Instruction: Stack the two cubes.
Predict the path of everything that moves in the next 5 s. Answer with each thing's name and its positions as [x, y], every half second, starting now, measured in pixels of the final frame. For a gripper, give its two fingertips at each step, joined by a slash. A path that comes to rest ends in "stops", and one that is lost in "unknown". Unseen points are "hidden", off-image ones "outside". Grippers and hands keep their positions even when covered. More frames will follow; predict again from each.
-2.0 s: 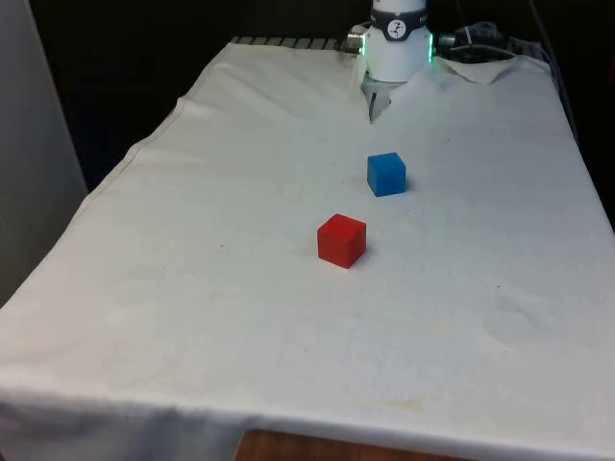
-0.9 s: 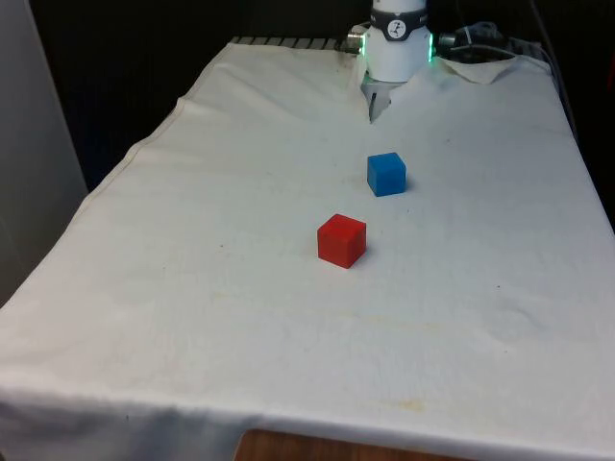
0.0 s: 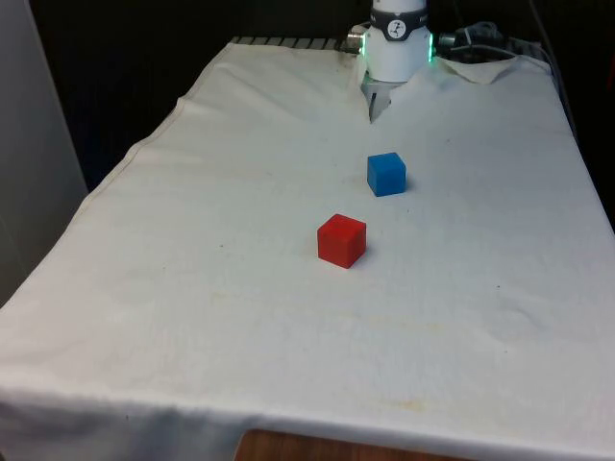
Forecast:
black robot gripper: outside outside [374, 21]/[457, 26] [378, 30]/[457, 37] [376, 55]/[452, 62] [364, 95]/[437, 104] [347, 132]/[416, 143] [330, 168]/[395, 182] [317, 192]/[380, 208] [307, 208]/[369, 224] [300, 220]/[361, 236]

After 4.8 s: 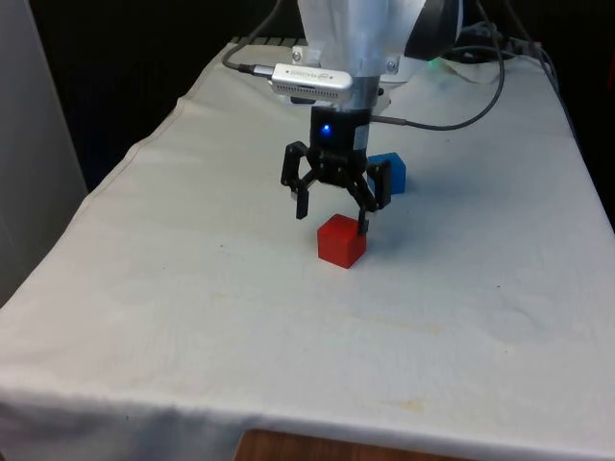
red cube: [342, 241] [342, 241] [342, 241] [342, 241] [339, 241] [340, 227] [349, 195] [358, 163] [365, 144] [371, 131] [374, 129]
black robot gripper: [301, 217]/[362, 233] [298, 224]/[358, 241] [302, 231]/[361, 247] [306, 229]/[365, 246] [313, 231]/[358, 246] [321, 222]/[357, 234] [329, 193]/[367, 202] [337, 163]/[378, 170] [344, 145]/[384, 151] [350, 132]/[390, 138] [354, 131]/[392, 136]

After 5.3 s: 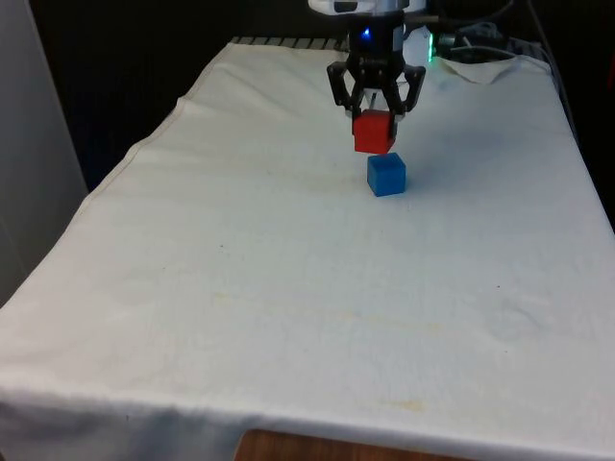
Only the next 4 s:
red cube: [375, 132] [379, 123] [386, 128] [394, 133] [396, 139] [391, 146] stops
black robot gripper: [356, 133]/[393, 137] [360, 125]/[397, 130] [368, 130]/[405, 134] [376, 134]/[412, 139] [378, 141]/[414, 144] [371, 146]/[410, 150] [360, 139]/[415, 145] [358, 125]/[418, 131] [348, 117]/[411, 121]

